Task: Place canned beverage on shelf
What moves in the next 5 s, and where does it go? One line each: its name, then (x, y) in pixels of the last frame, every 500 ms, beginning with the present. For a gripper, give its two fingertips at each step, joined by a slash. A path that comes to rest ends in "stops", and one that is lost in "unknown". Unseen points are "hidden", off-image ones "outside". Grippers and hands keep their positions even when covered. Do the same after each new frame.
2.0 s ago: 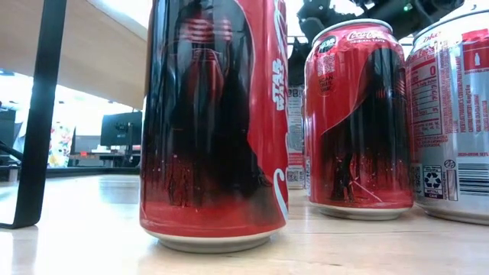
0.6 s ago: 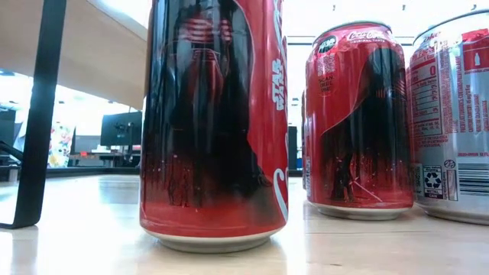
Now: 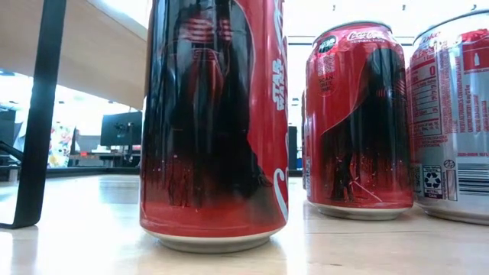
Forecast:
silver soda can: hidden hidden hidden (302, 102) (301, 132) (301, 137) (303, 138) stops
black robot gripper: outside outside outside (277, 79)/(327, 84) (278, 107)/(326, 113) (280, 112)/(327, 116) (300, 114)/(340, 118) (315, 116)/(351, 119) (320, 116)/(357, 119) (320, 117)/(357, 120) (317, 119)/(352, 123)

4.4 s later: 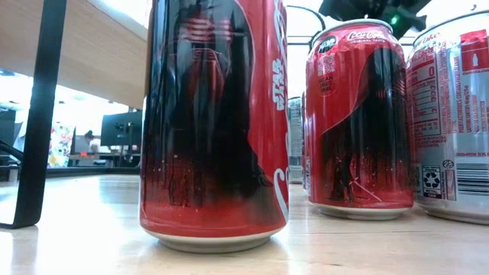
silver soda can: (305, 141) (305, 141) (305, 142) (305, 142) (305, 142) (305, 142) (305, 142) (305, 142) (304, 137) (300, 116) hidden
black robot gripper: (321, 116)/(358, 119) (318, 119)/(353, 122) (315, 121)/(348, 125) (312, 124)/(344, 128) (301, 126)/(337, 130) (291, 127)/(331, 132) (284, 128)/(326, 133) (283, 128)/(325, 132) (281, 120)/(325, 124) (269, 83)/(311, 86) (237, 23)/(272, 27)

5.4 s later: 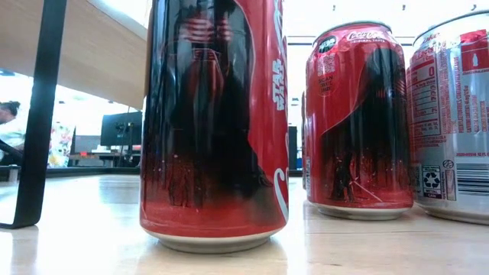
black robot gripper: outside outside outside outside outside outside outside (230, 43)/(269, 49) (237, 66)/(275, 72) (230, 61)/(268, 67) (229, 68)/(267, 75)

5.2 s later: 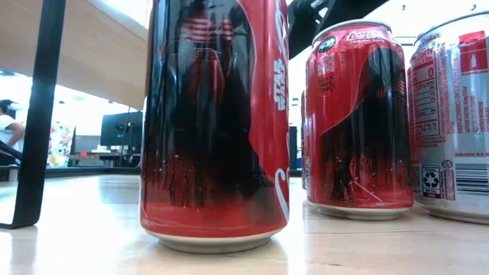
black robot gripper: (229, 73)/(267, 79) outside outside outside (344, 58)/(385, 66) (348, 87)/(390, 92) (347, 99)/(391, 102) (332, 116)/(379, 119) (333, 115)/(380, 118) (334, 115)/(380, 118) (329, 117)/(376, 120)

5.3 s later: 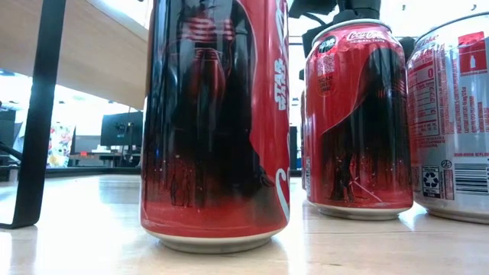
black robot gripper: (325, 119)/(373, 122) (320, 122)/(368, 125) (318, 122)/(365, 125) (318, 121)/(365, 124) (319, 115)/(367, 118) (321, 110)/(368, 113) (322, 111)/(369, 114) (320, 118)/(368, 121) (318, 120)/(365, 123) (316, 117)/(363, 120) (314, 115)/(361, 118)

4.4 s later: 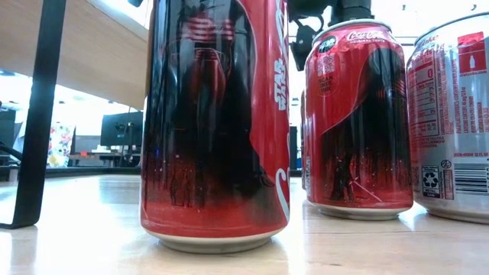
black robot gripper: (316, 118)/(364, 121) (314, 115)/(362, 119) (313, 113)/(361, 117) (313, 112)/(361, 115) (315, 108)/(362, 112) (316, 107)/(364, 110) (316, 110)/(364, 113) (316, 116)/(364, 119) stops

